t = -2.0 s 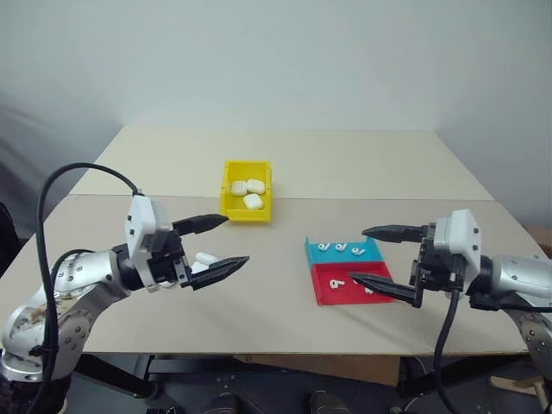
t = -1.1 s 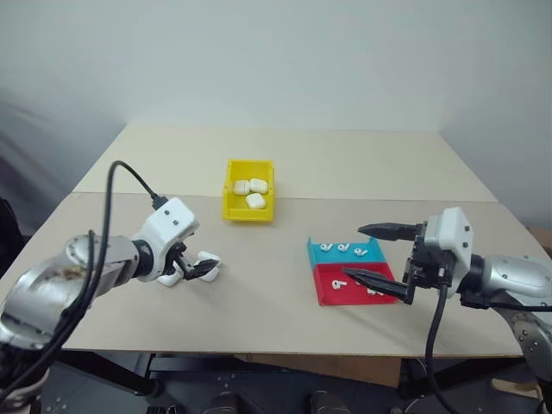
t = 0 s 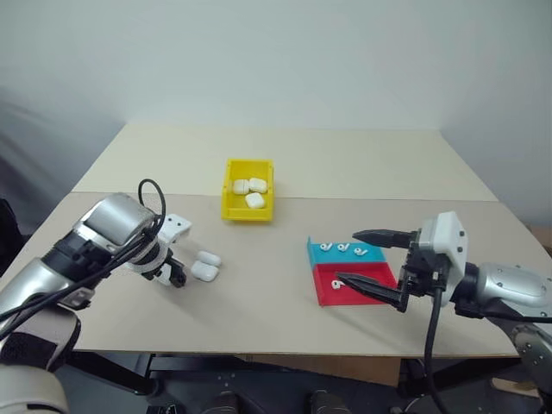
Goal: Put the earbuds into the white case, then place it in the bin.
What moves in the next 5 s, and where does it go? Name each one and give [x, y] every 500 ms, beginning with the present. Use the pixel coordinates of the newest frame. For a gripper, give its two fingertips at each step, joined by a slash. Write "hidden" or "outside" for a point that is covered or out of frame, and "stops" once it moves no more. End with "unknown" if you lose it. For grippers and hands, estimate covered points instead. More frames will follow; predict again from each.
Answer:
white earbud charging case: [170, 273] [170, 273] [164, 259] [195, 247] [250, 244] [295, 243] [306, 246] [309, 247] [312, 241] [318, 232] [336, 232]
white earbud: hidden hidden [373, 290] [373, 290] [373, 290] [373, 290] [373, 288] [372, 287] [372, 265] [374, 227] [374, 187]
left gripper: [164, 262]/[182, 283] [164, 266]/[180, 283] [156, 250]/[174, 275] [189, 240]/[209, 268] [247, 236]/[263, 268] [295, 235]/[310, 270] [306, 238]/[323, 273] [309, 239]/[326, 273] [313, 234]/[329, 268] [319, 225]/[335, 260] [337, 226]/[354, 261]
right gripper: [352, 235]/[335, 274] [353, 233]/[335, 272] [354, 229]/[335, 266] [358, 236]/[344, 270] [361, 245]/[353, 276] [367, 259]/[364, 285] [373, 274]/[370, 292] [373, 282]/[370, 294] [373, 261]/[369, 271] [374, 222]/[368, 231] [374, 182]/[367, 190]

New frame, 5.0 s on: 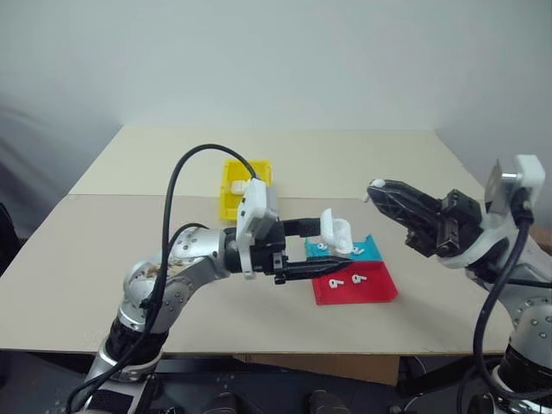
white earbud charging case: [336, 232] [341, 229] [341, 231] [341, 232] [328, 228] [307, 222] [304, 223] stops
white earbud: [374, 187] [361, 206] [359, 207] [349, 216] [332, 219] [311, 214] stops
left gripper: [337, 226]/[354, 261] [342, 223]/[358, 259] [342, 224]/[358, 260] [342, 226]/[357, 262] [329, 222]/[345, 256] [309, 216]/[325, 247] [306, 217]/[323, 248] [310, 219]/[327, 251] stops
right gripper: [374, 182]/[367, 190] [361, 199]/[354, 209] [359, 200]/[351, 210] [349, 209]/[341, 220] [349, 208]/[340, 228] [354, 205]/[342, 233] [345, 227]/[348, 241] [347, 243]/[353, 255] stops

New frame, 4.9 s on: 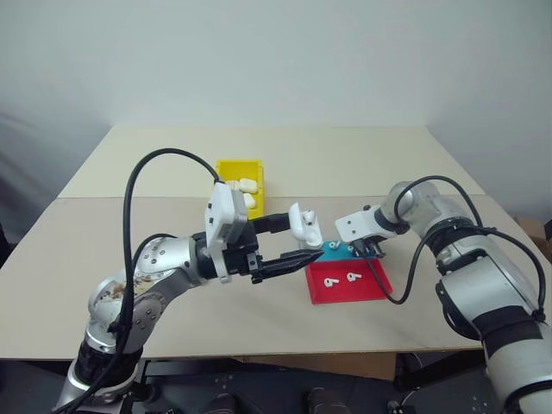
white earbud charging case: [305, 226] [309, 228] [313, 229] [315, 230] [314, 230] [313, 230] [321, 238] [329, 246] [323, 244] stops
white earbud: [309, 217] [313, 219] [317, 221] [319, 222] [317, 222] [315, 221] hidden hidden hidden [326, 234] hidden
white earbud: [354, 248] [349, 240] [344, 231] [332, 227] [325, 233] [321, 239] [328, 246] [335, 253] hidden [329, 248] hidden
left gripper: [307, 220]/[324, 252] [311, 222]/[328, 254] [315, 223]/[332, 257] [317, 224]/[334, 259] [316, 224]/[333, 258] [314, 224]/[332, 257] [321, 230]/[337, 262] [328, 235]/[342, 267] [323, 236]/[336, 267] [323, 232]/[336, 262] [323, 233]/[337, 263]
right gripper: [351, 245]/[354, 254] [347, 235]/[347, 245] [343, 224]/[339, 236] [332, 220]/[326, 233] [322, 223]/[318, 244] [313, 225]/[311, 259] [306, 229]/[304, 248] [298, 233]/[298, 237] [316, 226]/[316, 230] [298, 210]/[298, 213] [305, 231]/[304, 235]

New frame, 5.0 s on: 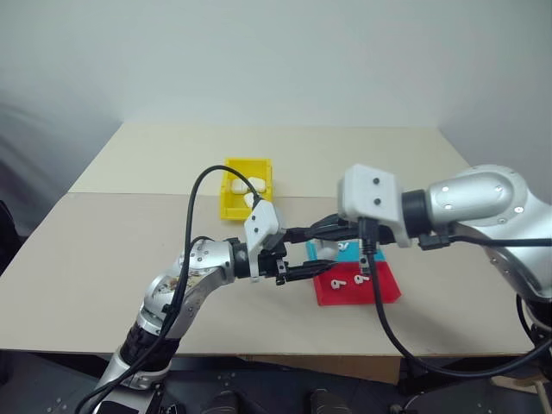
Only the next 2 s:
white earbud charging case: [325, 244] [308, 197] [250, 168] hidden [245, 204]
left gripper: [323, 233]/[337, 263] [298, 191]/[323, 211] [238, 176]/[263, 178] [231, 186]/[260, 189] [216, 173]/[245, 194]
right gripper: [305, 231]/[304, 235] [340, 172]/[339, 175] [341, 213]/[340, 215] [336, 221]/[335, 224] [347, 238]/[345, 241]

